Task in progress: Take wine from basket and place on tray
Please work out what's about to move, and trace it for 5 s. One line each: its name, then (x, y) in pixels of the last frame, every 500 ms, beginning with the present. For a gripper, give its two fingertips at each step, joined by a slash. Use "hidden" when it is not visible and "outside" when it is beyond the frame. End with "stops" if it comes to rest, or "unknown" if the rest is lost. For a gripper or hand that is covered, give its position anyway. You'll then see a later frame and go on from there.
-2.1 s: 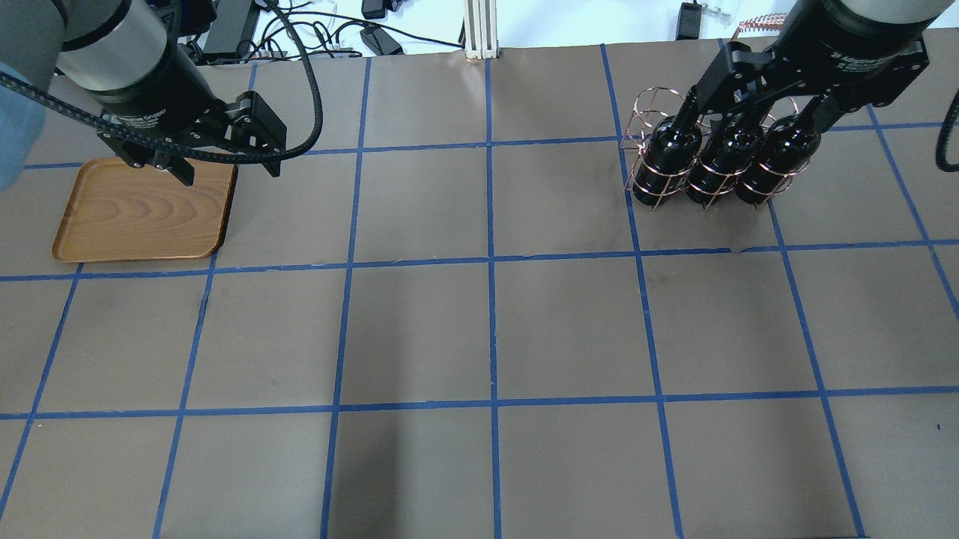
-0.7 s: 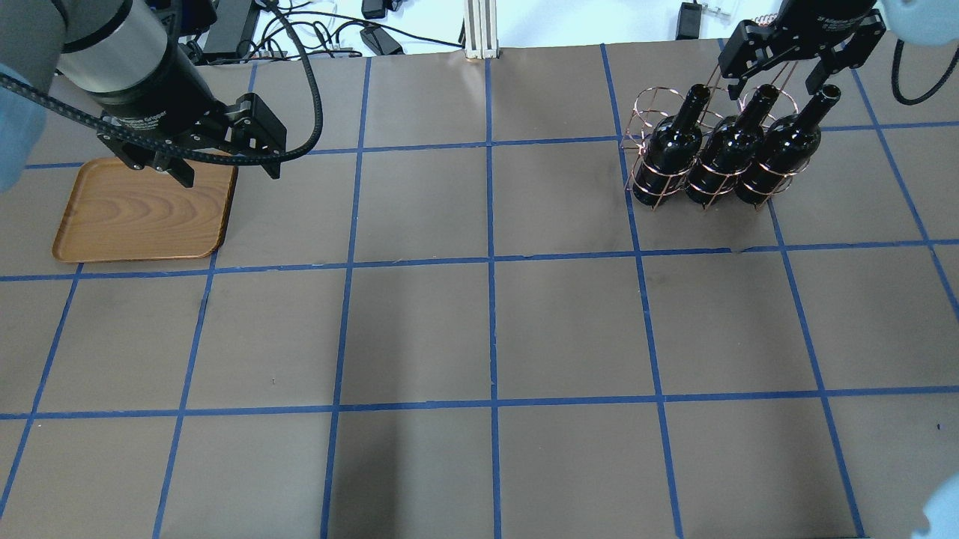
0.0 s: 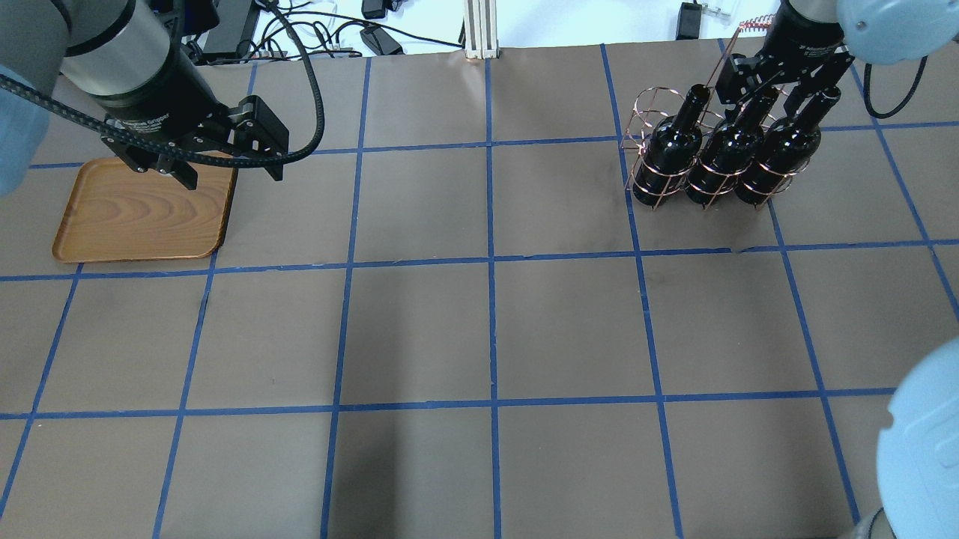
dark wine bottle: (730, 150) (730, 150) (730, 149) (747, 125) (763, 138) (694, 203) (581, 247) (493, 274) (452, 295) (434, 299) (426, 301)
robot's left gripper: (197, 183)/(277, 176) (196, 183)/(275, 175) (194, 183)/(273, 175) (193, 185)/(272, 177) (195, 189)/(274, 182) (187, 186)/(266, 180) (167, 178)/(246, 176) stops
robot's right gripper: (724, 121)/(781, 115) (723, 122)/(765, 117) (733, 119)/(754, 117) (751, 91)/(774, 88) (781, 89)/(809, 86) (699, 177)/(726, 178) (567, 211)/(591, 214) (479, 242)/(501, 248) (437, 266)/(459, 273) (421, 271)/(443, 278) (412, 276)/(434, 283)

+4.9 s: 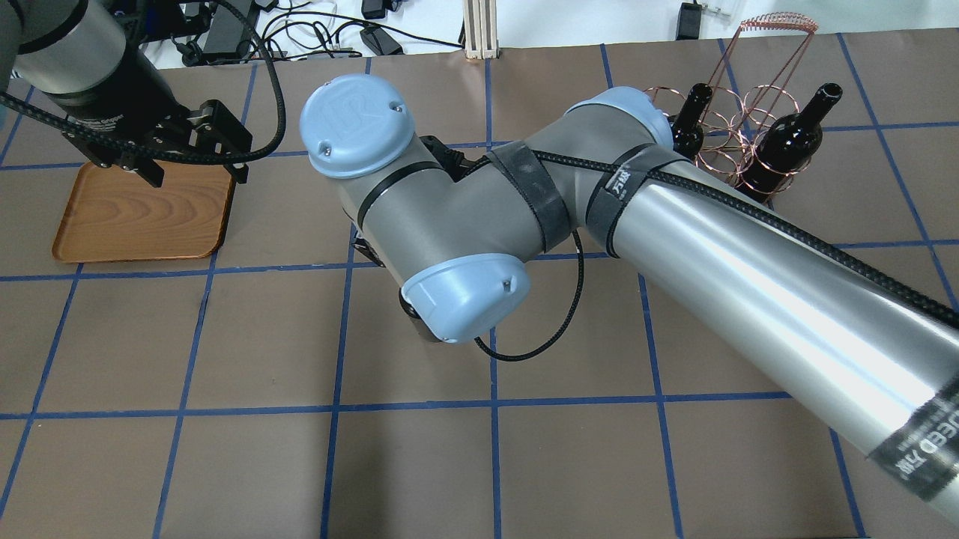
robot's left gripper: (162, 180)/(241, 177) (164, 180)/(242, 178) (162, 180)/(241, 178) (155, 182)/(234, 179) (160, 180)/(239, 176) (228, 186)/(306, 184) (318, 219)/(392, 223) (355, 258)/(424, 264) (363, 272)/(425, 277) (371, 276)/(427, 280) (378, 280)/(422, 284)
robot's right gripper: (414, 275)/(436, 282) (407, 281)/(428, 288) (403, 281)/(425, 289) (379, 256)/(442, 279) (446, 217)/(519, 234) (593, 187)/(675, 188) (673, 184)/(760, 181) (665, 199)/(749, 193) stops

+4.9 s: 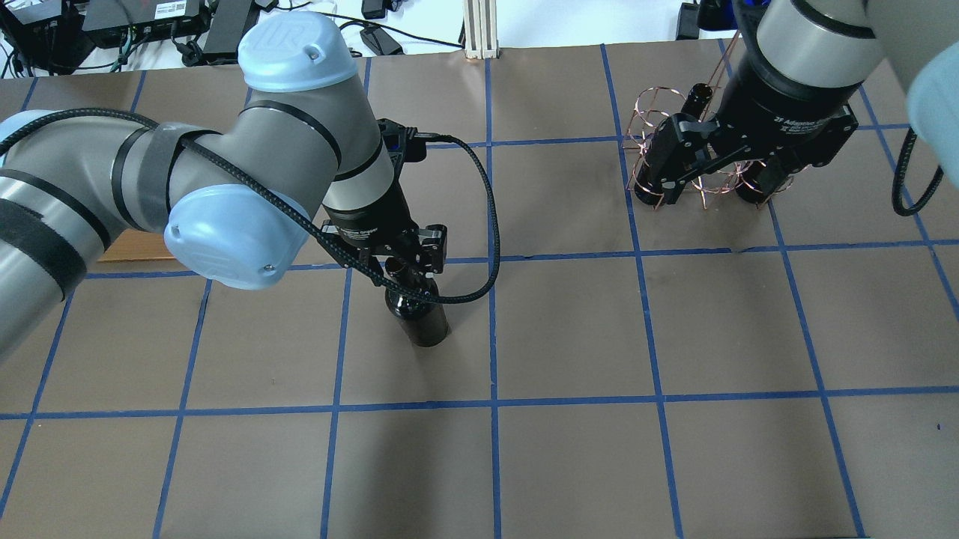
dark wine bottle: (417, 302) (382, 271) (348, 239) (298, 205) (200, 176) (146, 174) (121, 174) (113, 172) (115, 176) stops
robot's left gripper: (378, 280)/(422, 283) (389, 283)/(413, 285) (360, 247)/(385, 248) (258, 174)/(283, 174) (132, 134)/(155, 135) (64, 133)/(87, 135) (34, 132)/(56, 134) (33, 130)/(54, 132) (29, 134)/(49, 136) (36, 139)/(57, 141) (15, 132)/(61, 138)

